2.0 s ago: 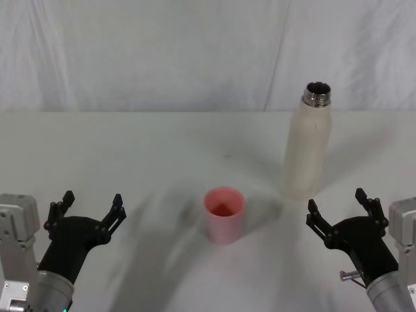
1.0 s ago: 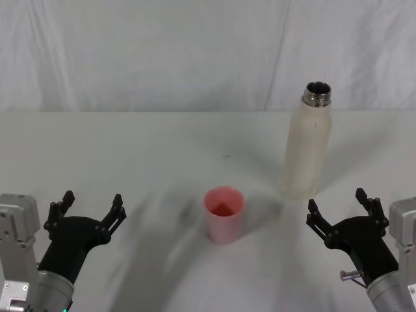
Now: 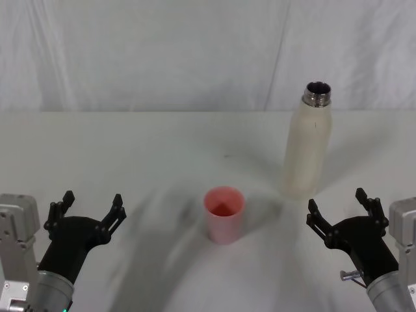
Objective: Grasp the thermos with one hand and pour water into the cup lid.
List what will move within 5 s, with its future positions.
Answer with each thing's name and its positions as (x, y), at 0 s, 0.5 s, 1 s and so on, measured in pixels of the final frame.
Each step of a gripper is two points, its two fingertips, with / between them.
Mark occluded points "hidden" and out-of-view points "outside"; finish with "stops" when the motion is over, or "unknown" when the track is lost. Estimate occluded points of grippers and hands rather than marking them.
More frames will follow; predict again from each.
robot's right gripper: (311, 198)/(357, 190) (311, 198)/(357, 190) (311, 198)/(357, 190) (311, 198)/(357, 190) (309, 188)/(352, 180) (309, 179)/(350, 171) (302, 179)/(341, 171) (298, 169)/(336, 162) (291, 157)/(328, 150) (288, 153)/(325, 147) (283, 152)/(319, 146)

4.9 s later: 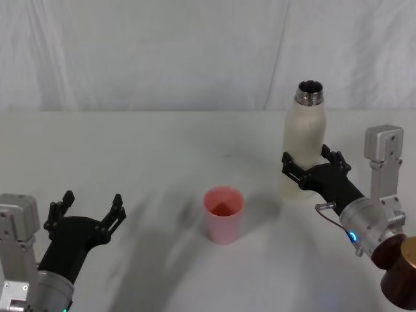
cream thermos bottle: (304, 142) (304, 142) (305, 142) (306, 142) (306, 142) (306, 142) (310, 139) (315, 135) (320, 131) (316, 143) (309, 157)
robot's right gripper: (284, 152)/(320, 146) (280, 150)/(315, 144) (280, 148)/(315, 142) (280, 149)/(314, 143) (281, 149)/(314, 143) (281, 149)/(314, 143) (281, 147)/(315, 142) (286, 137)/(321, 128) (297, 141)/(334, 124) (294, 154)/(330, 128) (288, 171)/(319, 140)

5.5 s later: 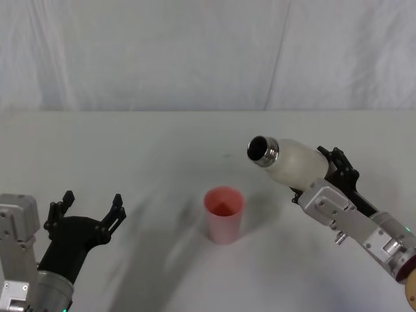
cream thermos bottle: (304, 171) (305, 173) (302, 175) (302, 176) (301, 174) (301, 171) (299, 166) (296, 162) (293, 161) stops
robot's right gripper: (290, 180)/(319, 148) (293, 185)/(320, 153) (293, 187)/(317, 153) (293, 188)/(314, 154) (295, 185)/(313, 151) (295, 180)/(311, 146) (293, 174)/(307, 141) (290, 170)/(303, 136) (288, 170)/(299, 136) stops

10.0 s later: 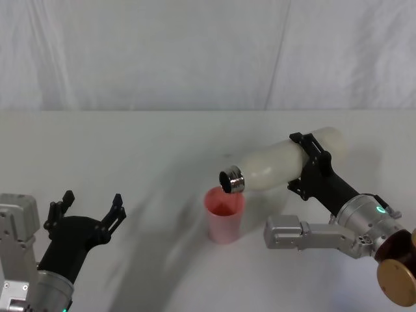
cream thermos bottle: (285, 160) (285, 161) (285, 162) (285, 162) (284, 162) (285, 160) (285, 158) (292, 151) (306, 137) (318, 133) (326, 139)
robot's right gripper: (281, 168)/(291, 135) (280, 169)/(290, 136) (280, 170)/(290, 137) (280, 170)/(290, 137) (280, 170)/(290, 137) (280, 169)/(290, 136) (278, 167)/(291, 133) (280, 162)/(303, 129) (288, 148)/(323, 122) (294, 146)/(331, 129) (299, 148)/(335, 137)

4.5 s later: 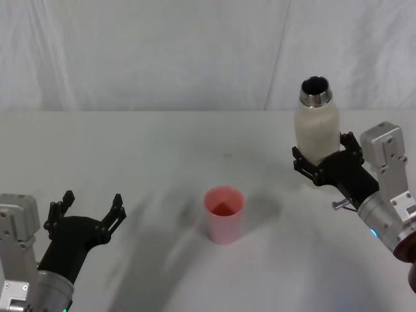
cream thermos bottle: (318, 133) (326, 139) (330, 140) (331, 138) (322, 137) (317, 137) stops
robot's right gripper: (294, 146)/(331, 129) (299, 148)/(335, 137) (304, 147)/(339, 139) (305, 146)/(339, 138) (297, 144)/(331, 136) (292, 144)/(325, 136) stops

